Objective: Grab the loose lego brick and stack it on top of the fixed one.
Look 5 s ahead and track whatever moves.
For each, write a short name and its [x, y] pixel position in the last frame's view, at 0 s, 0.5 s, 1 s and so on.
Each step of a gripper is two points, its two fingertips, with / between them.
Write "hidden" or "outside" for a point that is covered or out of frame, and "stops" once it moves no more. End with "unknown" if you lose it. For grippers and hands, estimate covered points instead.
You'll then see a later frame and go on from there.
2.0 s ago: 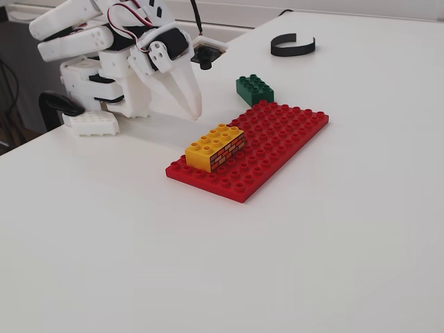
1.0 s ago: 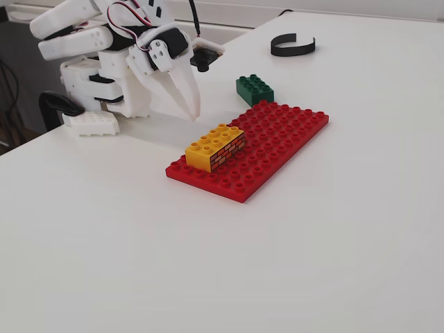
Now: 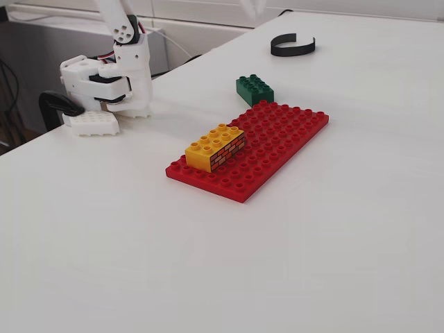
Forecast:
green lego brick: [255, 91] [255, 91] [254, 91] [253, 91] [253, 92] [250, 93] [244, 90] [246, 82] [265, 36] [226, 84] [210, 114]
white robot gripper: [253, 19]/[260, 13] [250, 51]/[270, 46] [244, 74]/[275, 68] [233, 82]/[274, 74] [228, 93]/[269, 87] [234, 98]/[266, 92] [233, 96]/[262, 91] [234, 87]/[264, 84] [247, 43]/[283, 41] [205, 84]/[243, 95] [191, 111]/[224, 124]

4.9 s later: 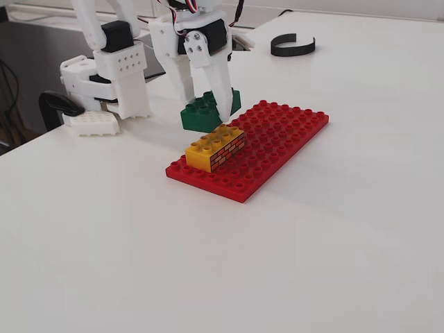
green lego brick: [210, 111] [209, 124] [204, 127] [206, 130] [210, 131] [212, 130] stops
white robot gripper: [191, 109]/[225, 121] [189, 120]/[223, 135] [185, 123]/[216, 139] [188, 126]/[219, 142] [192, 127]/[223, 143] [193, 127]/[225, 143] [193, 127]/[234, 144] [197, 123]/[241, 141] [208, 104]/[252, 112] outside outside

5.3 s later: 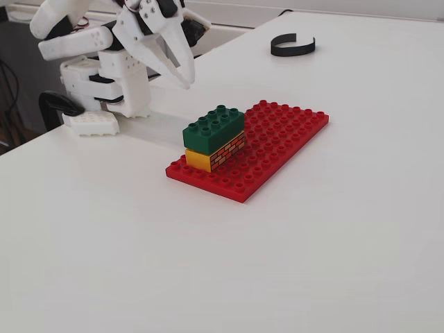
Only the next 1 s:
white robot gripper: [187, 89]/[192, 83] [185, 123]/[189, 119] [184, 128]/[187, 123]

